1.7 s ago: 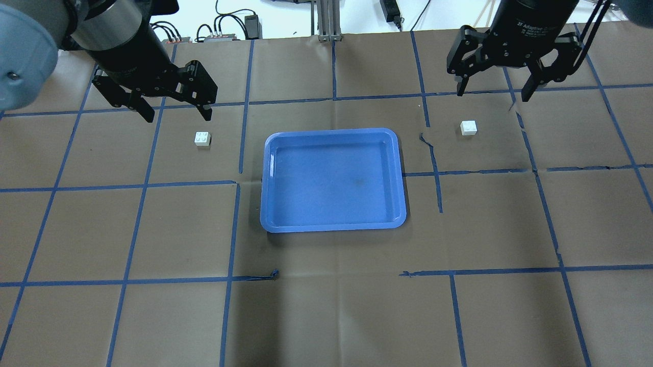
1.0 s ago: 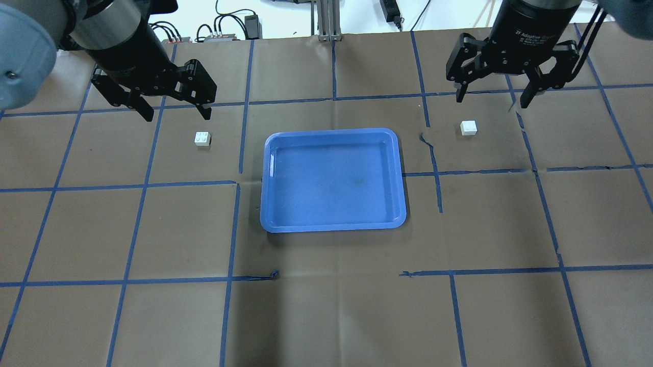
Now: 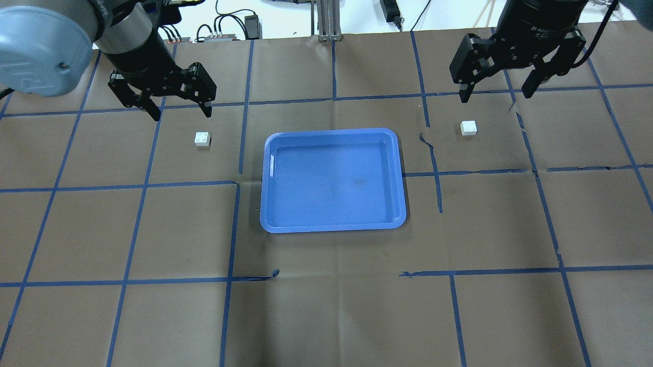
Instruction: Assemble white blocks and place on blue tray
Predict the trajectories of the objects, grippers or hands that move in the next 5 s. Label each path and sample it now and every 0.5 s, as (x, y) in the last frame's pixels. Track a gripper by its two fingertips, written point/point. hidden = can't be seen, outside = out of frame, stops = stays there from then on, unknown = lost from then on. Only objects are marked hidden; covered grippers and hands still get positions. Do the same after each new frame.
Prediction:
white block: (202, 139) (202, 139) (202, 139) (202, 139) (204, 137) (220, 131) (261, 139) (313, 160) (332, 180) stops
robot's left gripper: (161, 116)/(207, 112) (169, 117)/(206, 115) (179, 125)/(210, 125) (190, 141)/(215, 141) (196, 140)/(208, 140) (213, 133)/(221, 140) (257, 136)/(259, 148) (309, 155)/(310, 167) (331, 175)/(331, 188) (333, 167)/(334, 192) (321, 136)/(326, 171)
robot's right gripper: (465, 99)/(521, 94) (481, 108)/(516, 80) (514, 104)/(520, 67) (539, 87)/(528, 52) (532, 87)/(518, 54) (507, 106)/(496, 74) (490, 127)/(482, 95) (481, 138)/(474, 108) (479, 145)/(471, 116) (478, 146)/(470, 119) (475, 141)/(470, 123)

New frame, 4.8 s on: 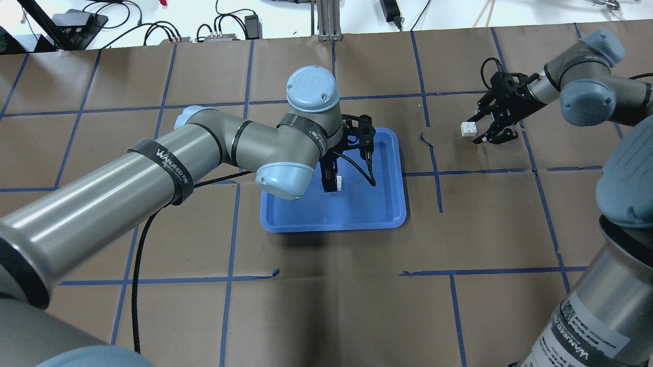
white block: (468, 128) (469, 128) (469, 128) (478, 108) (457, 111) (409, 125) (365, 145) (357, 166) (353, 173) (350, 179) (348, 183)
robot's left gripper: (330, 150)/(332, 183) (304, 118)/(315, 154) (247, 105)/(281, 130) (177, 101)/(225, 111) (146, 107)/(199, 105) stops
robot's right gripper: (475, 142)/(470, 122) (474, 138)/(470, 124) (474, 134)/(472, 123) (483, 115)/(480, 103) (464, 117)/(461, 104) (411, 131)/(408, 118) (366, 152)/(367, 139) (359, 173)/(360, 161) (356, 182)/(356, 169) (351, 188)/(352, 176) (351, 190)/(351, 178)

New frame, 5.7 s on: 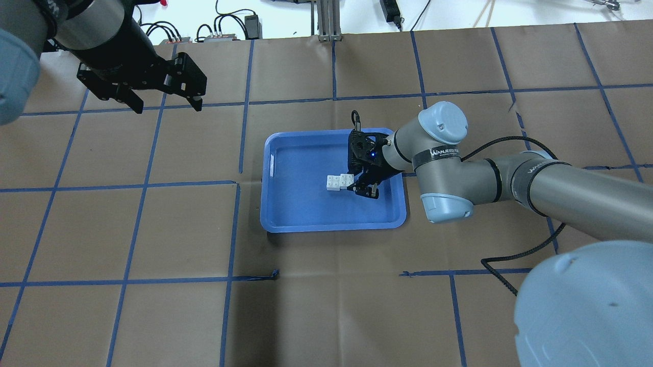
robot's right gripper: (350, 188)/(350, 175) (350, 188)/(350, 175) (350, 189)/(351, 176) (350, 190)/(351, 177) (350, 191)/(351, 177) (346, 195)/(348, 170) (347, 189)/(351, 157) (354, 173)/(362, 141) (383, 153)/(400, 124) (438, 127)/(472, 108) (470, 105)/(528, 102)

